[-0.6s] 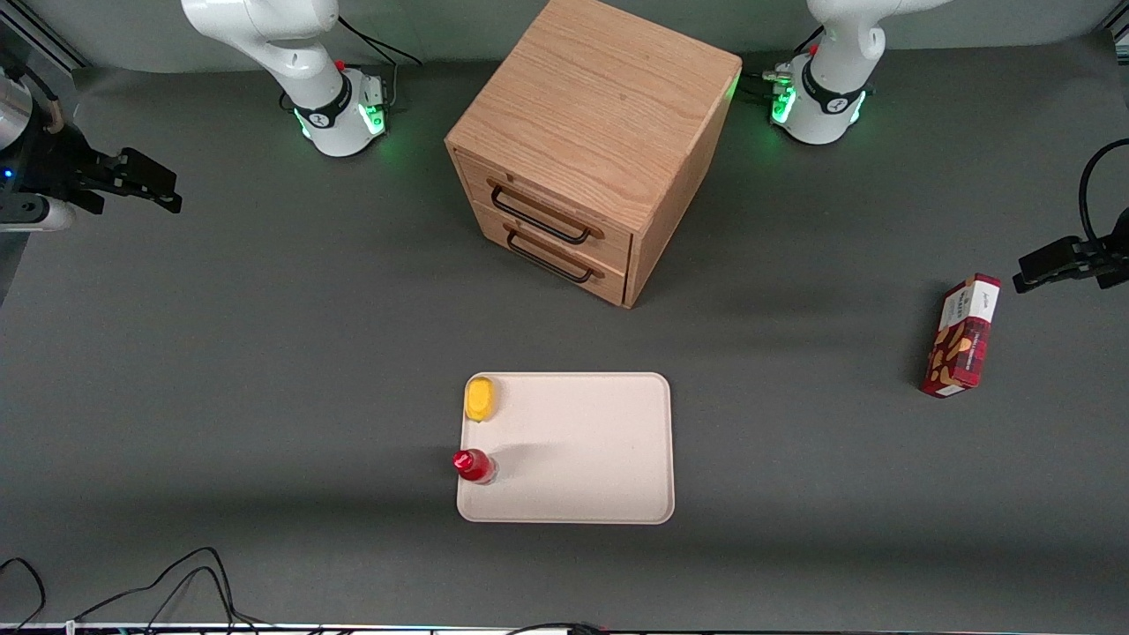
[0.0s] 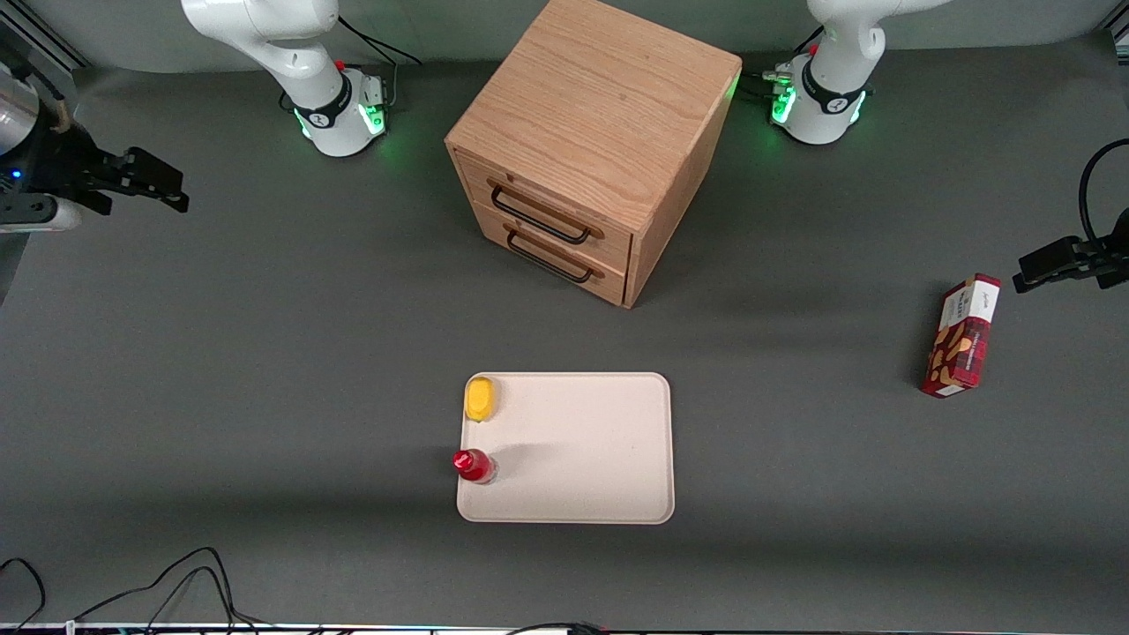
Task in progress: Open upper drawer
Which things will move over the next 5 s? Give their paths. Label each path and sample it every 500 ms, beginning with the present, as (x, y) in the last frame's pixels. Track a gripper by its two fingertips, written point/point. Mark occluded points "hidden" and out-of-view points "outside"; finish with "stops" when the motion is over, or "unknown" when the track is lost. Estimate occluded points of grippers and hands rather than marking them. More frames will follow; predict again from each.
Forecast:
wooden upper drawer with black handle: (584, 153) (584, 153) (584, 153) (584, 153) (584, 153) (582, 156) (579, 162) (575, 169) (559, 194) (544, 219) (531, 240)
gripper: (115, 210)/(186, 207) (197, 222)/(259, 192) (337, 246)/(370, 192) (445, 258)/(474, 207) (491, 253)/(521, 209) (504, 252)/(535, 209) (508, 258)/(538, 217) (504, 278)/(536, 237) (481, 309)/(515, 270) (463, 335)/(497, 298) (447, 355)/(481, 318)

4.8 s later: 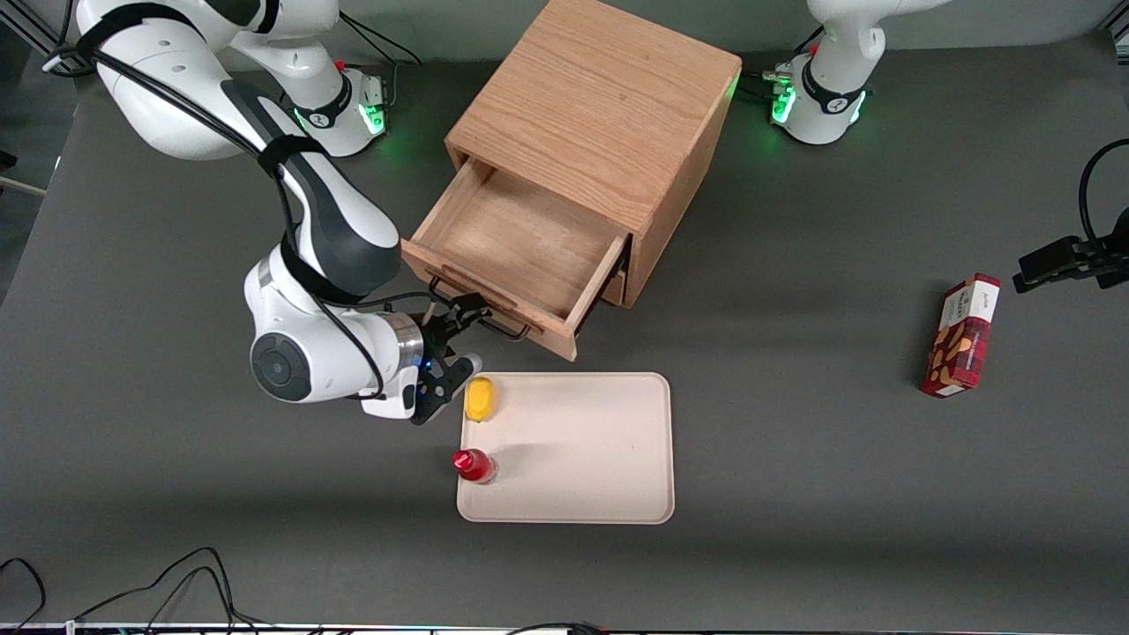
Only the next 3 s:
wooden upper drawer with black handle: (534, 235) (525, 249) (516, 264) (510, 273) stops
gripper: (453, 349)/(487, 313) (433, 365)/(468, 329) (421, 380)/(457, 344) (403, 389)/(439, 351) (319, 369)/(369, 321) (156, 230)/(231, 201) (88, 162)/(162, 157)

